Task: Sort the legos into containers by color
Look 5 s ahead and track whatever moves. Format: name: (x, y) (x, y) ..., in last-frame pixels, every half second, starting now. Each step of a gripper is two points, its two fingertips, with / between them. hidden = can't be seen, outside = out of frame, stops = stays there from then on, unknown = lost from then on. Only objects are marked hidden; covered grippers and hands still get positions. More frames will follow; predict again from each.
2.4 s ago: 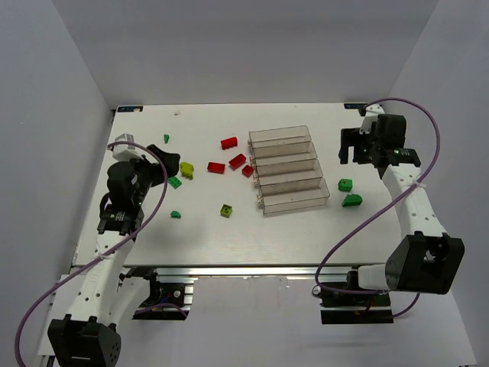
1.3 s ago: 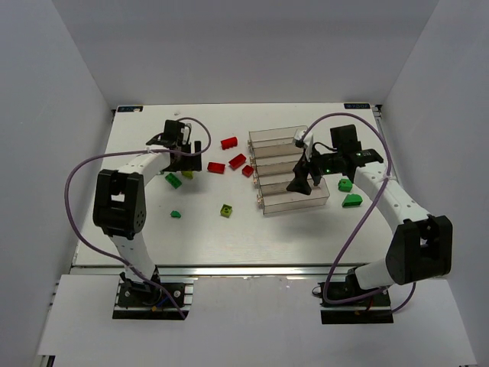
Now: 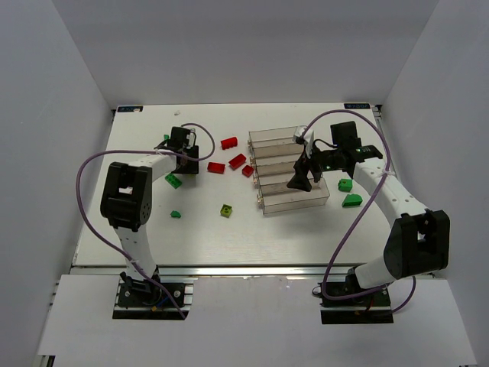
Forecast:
narrow lime brick: hidden hidden (234, 173) (248, 177) (247, 175) (247, 170) (260, 147) hidden hidden (290, 144) (290, 144)
wide lime brick: hidden hidden (228, 170) (243, 175) (242, 175) (242, 176) (241, 180) (240, 172) (237, 165) (238, 160) (246, 152)
robot's left gripper: (183, 172)/(196, 172) (192, 175)/(203, 174) (231, 177)/(239, 182) (243, 180)/(251, 186) (241, 178)/(250, 184) (241, 176)/(250, 182) (239, 181)/(248, 187) (240, 173)/(249, 176) (237, 167)/(246, 169) (237, 164)/(246, 165) (243, 153)/(250, 148)
robot's right gripper: (287, 185)/(294, 168) (283, 183)/(290, 168) (249, 165)/(259, 166) (236, 167)/(246, 171) (240, 172)/(248, 173) (243, 169)/(249, 170) (258, 149)/(262, 150) (287, 128)/(292, 121) (290, 134)/(293, 126) (289, 136)/(294, 123) (292, 127)/(295, 122)

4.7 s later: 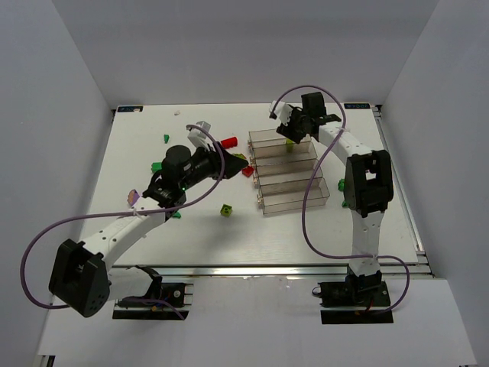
wide lime brick: (239, 158) (250, 149) (260, 134) (268, 136) (272, 138) (282, 143) stops
square lime brick: (226, 210) (226, 210) (226, 210) (226, 210) (226, 210) (226, 210) (226, 210) (226, 210) (226, 210) hidden (245, 171)
robot's left gripper: (238, 161)/(247, 161) (247, 154)/(254, 147) (257, 138)/(265, 131) (265, 139)/(274, 132) (263, 138)/(275, 129) (261, 128)/(261, 128) (183, 165)/(200, 153) (165, 183)/(183, 169) (161, 189)/(179, 173) (164, 190)/(181, 174) (171, 188)/(187, 172)
robot's right gripper: (289, 136)/(294, 123) (291, 135)/(296, 129) (298, 151)/(305, 146) (300, 152)/(307, 147) (300, 154)/(307, 148) (288, 179)/(289, 165) (251, 225)/(239, 204) (231, 216)/(219, 198) (232, 215)/(221, 205) (231, 218)/(224, 211) (247, 166)/(247, 157)

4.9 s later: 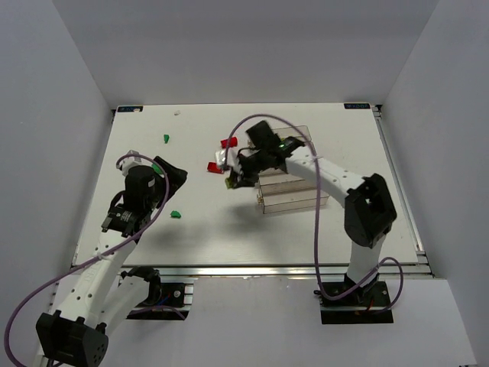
square lime brick: (231, 183) (282, 139) (282, 131) (271, 140) (259, 143) (259, 143) (259, 143) (259, 143) (259, 143) (259, 143) hidden
long green brick: hidden hidden hidden hidden (173, 180) (173, 180) (181, 179) (195, 176) (214, 168) (262, 138) (275, 144)
robot's left gripper: (168, 188)/(185, 172) (176, 186)/(192, 170) (176, 185)/(191, 169) (175, 189)/(190, 173) (168, 196)/(177, 186) (164, 188)/(181, 175) (165, 188)/(180, 179) (169, 184)/(176, 180) (218, 164)/(226, 162) (264, 143)/(270, 145) (269, 146)/(277, 149)
robot's right gripper: (233, 187)/(231, 178) (282, 136)/(287, 130) (281, 131)/(287, 127) (279, 135)/(292, 126) (289, 127)/(291, 123) (289, 150)/(296, 139) (295, 151)/(304, 141) (295, 152)/(303, 142) (299, 149)/(301, 146) (304, 149)/(305, 149) (311, 151)/(312, 150)

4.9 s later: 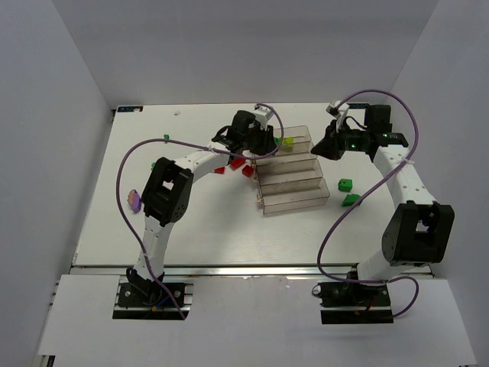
long green brick: (275, 142) (271, 160) (270, 160) (270, 160) (270, 160) (270, 160) (270, 160) (270, 160) (270, 160) hidden hidden
square green brick: (345, 183) (345, 183) (345, 183) (345, 183) (345, 183) (345, 184) (345, 185) (346, 181) (310, 163) (276, 173) (274, 171)
square green brick: (345, 187) (345, 187) (345, 187) (345, 187) (345, 187) (345, 187) (343, 188) (343, 183) (305, 163) (270, 173) (269, 170)
robot's left gripper: (270, 147)/(277, 149) (262, 145)/(276, 149) (237, 141)/(253, 143) (207, 156)/(226, 154) (202, 158)/(221, 155) (202, 161)/(221, 157) (214, 161)/(231, 155) (234, 166)/(247, 158) (259, 163)/(270, 156) (270, 165)/(279, 159) (271, 167)/(278, 161)
robot's right gripper: (311, 151)/(312, 150) (312, 158)/(317, 152) (330, 169)/(342, 161) (345, 182)/(351, 168) (350, 184)/(350, 169) (348, 191)/(348, 177) (348, 195)/(347, 184) (346, 190)/(347, 183) (300, 174)/(300, 166) (273, 181)/(273, 173) (272, 176)/(273, 168)

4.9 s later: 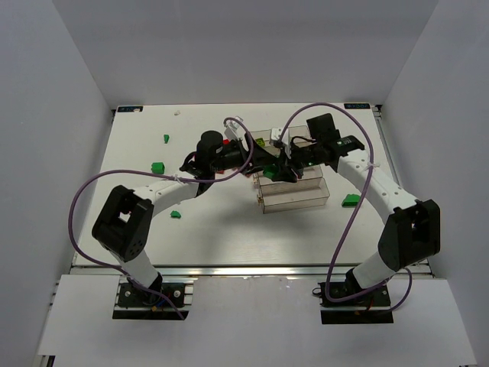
square green brick: (274, 172) (277, 167) (286, 167) (301, 173) (308, 171) (307, 171) hidden hidden (292, 156) stops
square green brick: (268, 171) (272, 165) (270, 158) (260, 145) (260, 152) (268, 161) (272, 167) stops
robot's left gripper: (271, 166)/(278, 160) (271, 168)/(277, 164) (271, 170)/(276, 167) (259, 152)/(264, 149) (259, 157)/(266, 154) (259, 156)/(273, 153) (244, 152)/(265, 149) (189, 156)/(211, 147) (177, 162)/(198, 151) (159, 172)/(165, 167) (147, 184)/(157, 163)
robot's right gripper: (272, 178)/(273, 170) (273, 171)/(275, 162) (275, 175)/(277, 165) (299, 177)/(302, 169) (304, 174)/(308, 167) (303, 175)/(307, 167) (296, 153)/(301, 148) (290, 151)/(297, 149) (286, 153)/(303, 148) (299, 128)/(300, 127) (288, 158)/(294, 146)

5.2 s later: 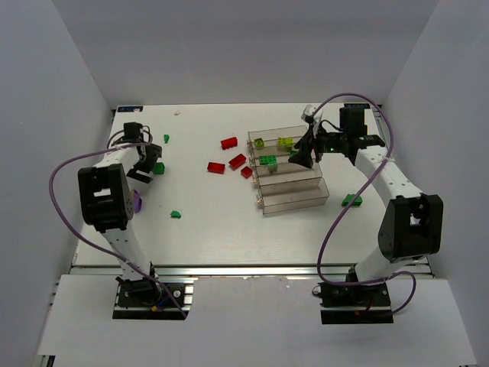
green block: (157, 167) (157, 167) (161, 170) (196, 162) (246, 151) hidden hidden (256, 146) (255, 149) (259, 146) (267, 147)
small green brick: (158, 170) (158, 170) (165, 171) (201, 163) (251, 151) hidden hidden hidden hidden (292, 159) (287, 162)
robot's left gripper: (150, 179)/(158, 158) (151, 178)/(156, 161) (154, 176)/(156, 168) (204, 157)/(207, 149) (249, 148)/(252, 142) (256, 149)/(258, 143) (255, 150)/(258, 144) (256, 149)/(258, 143) (255, 152)/(258, 146) (257, 144)/(262, 139) (265, 146)/(272, 144)
robot's right gripper: (289, 159)/(294, 147) (290, 163)/(296, 151) (290, 163)/(296, 151) (267, 179)/(269, 172) (248, 162)/(261, 158) (250, 153)/(261, 152) (252, 156)/(259, 154) (266, 172)/(273, 169) (289, 158)/(297, 156) (290, 152)/(301, 148) (293, 149)/(310, 140)

